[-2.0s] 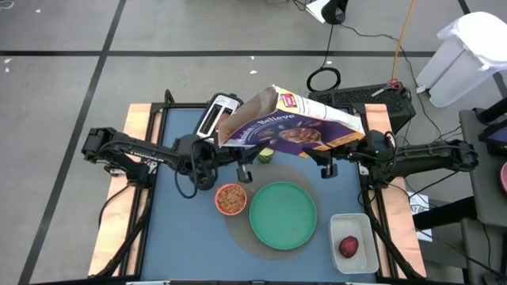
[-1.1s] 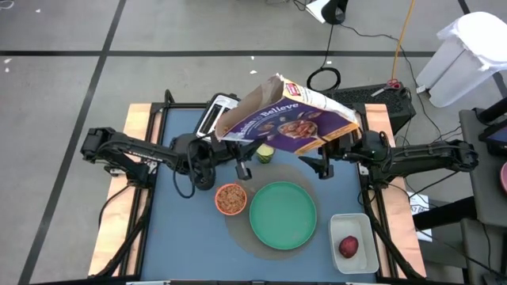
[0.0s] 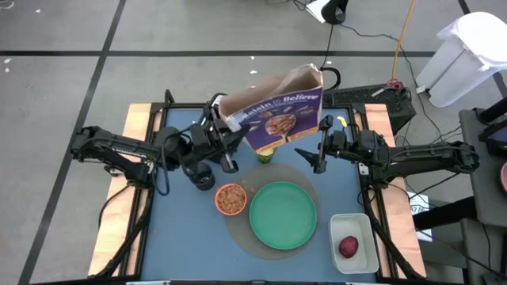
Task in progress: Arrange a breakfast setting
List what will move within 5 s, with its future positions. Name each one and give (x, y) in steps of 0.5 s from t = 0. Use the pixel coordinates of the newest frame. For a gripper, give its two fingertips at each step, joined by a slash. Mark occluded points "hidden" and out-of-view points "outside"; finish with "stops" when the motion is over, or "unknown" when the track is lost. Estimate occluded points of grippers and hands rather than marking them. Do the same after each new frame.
purple cereal box: (276, 107) (268, 97) (212, 57) (201, 70) (189, 83) (177, 96) (178, 98) (178, 101) stops
robot's left gripper: (249, 120)/(251, 125) (240, 113)/(241, 115) (192, 81)/(194, 83) (168, 77)/(170, 78) (159, 94)/(160, 95) (170, 111)/(171, 111) (172, 116)/(174, 117) (174, 117)/(175, 117) (172, 117)/(178, 118) (169, 116)/(180, 119) (167, 110)/(177, 114)

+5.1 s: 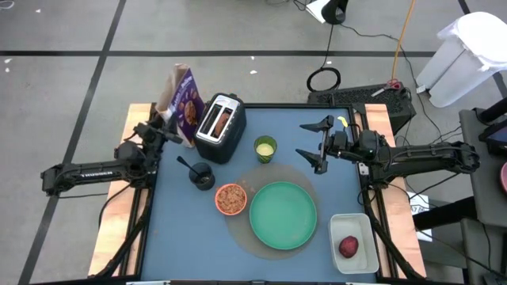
robot's left gripper: (166, 110)/(176, 113) (163, 107)/(172, 111) (160, 104)/(169, 108) (155, 98)/(164, 102) (165, 89)/(174, 97) (203, 84)/(214, 95) (225, 96)/(236, 107) (221, 110)/(233, 118) (220, 115)/(231, 122) (217, 116)/(228, 123) (218, 117)/(227, 122)

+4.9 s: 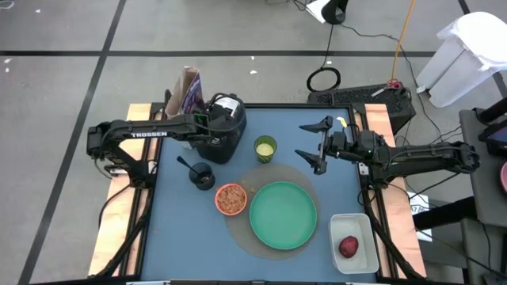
bagel half: hidden hidden hidden hidden (237, 112) (255, 139) (265, 174) (270, 187) (274, 199) (277, 210) (276, 212)
robot's left gripper: (218, 117)/(227, 122) (219, 118)/(225, 121) (220, 118)/(224, 121) (220, 111)/(224, 113) (228, 101)/(232, 103) (247, 128)/(250, 131) (261, 169)/(264, 172) (275, 195)/(278, 198) (279, 199)/(282, 202) (273, 201)/(276, 204) (273, 205)/(276, 208)

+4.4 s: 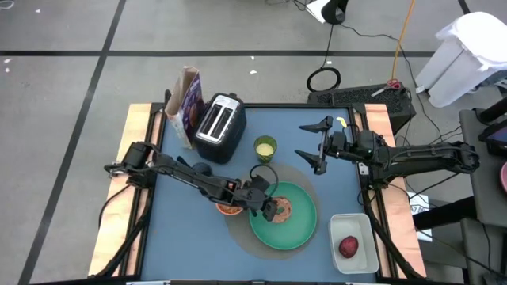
robot's left gripper: (274, 200)/(277, 202) (273, 205)/(275, 208) (273, 205)/(276, 208) (273, 201)/(277, 208) (278, 196)/(282, 205) (279, 181)/(283, 192) (266, 164)/(269, 176) (260, 163)/(264, 176) stops
robot's right gripper: (295, 150)/(299, 127) (295, 150)/(299, 127) (295, 150)/(299, 127) (295, 150)/(299, 127) (295, 150)/(299, 127) (295, 150)/(299, 127) (297, 160)/(295, 139) (309, 178)/(301, 156) (317, 184)/(310, 164) (330, 206)/(321, 189) (339, 223)/(333, 207)

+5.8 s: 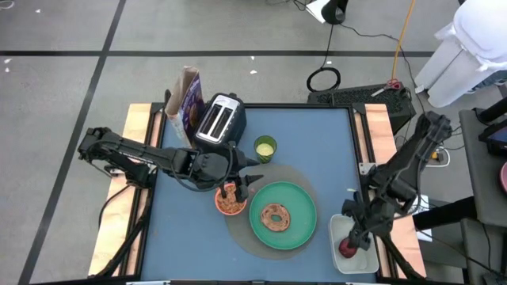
dark red fruit: (349, 247) (349, 247) (349, 247) (349, 247) (349, 248) (345, 253) (344, 261) stops
robot's right gripper: (349, 247)/(354, 232) (346, 249)/(356, 236) (346, 251)/(356, 237) (347, 253)/(357, 237) (348, 255)/(358, 238) (348, 261)/(353, 243) (348, 278)/(345, 257) (348, 283)/(344, 263) (347, 283)/(344, 265) (340, 278)/(342, 261) (346, 259)/(355, 244)

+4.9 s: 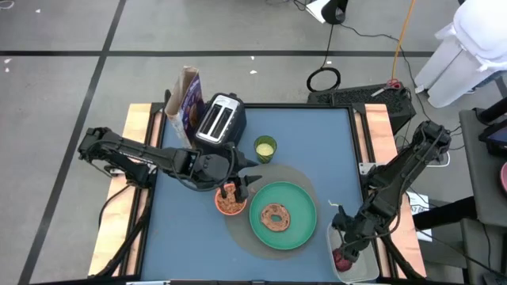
dark red fruit: (342, 260) (343, 260) (344, 259) (346, 257) (348, 257) (351, 258) stops
robot's right gripper: (347, 259)/(356, 244) (341, 257)/(349, 241) (339, 260)/(347, 244) (340, 261)/(348, 245) (342, 259)/(349, 245) (344, 256)/(348, 247) (344, 255)/(347, 248) (345, 253)/(347, 249) (344, 255)/(349, 245) (349, 254)/(355, 244) (355, 260)/(363, 252)

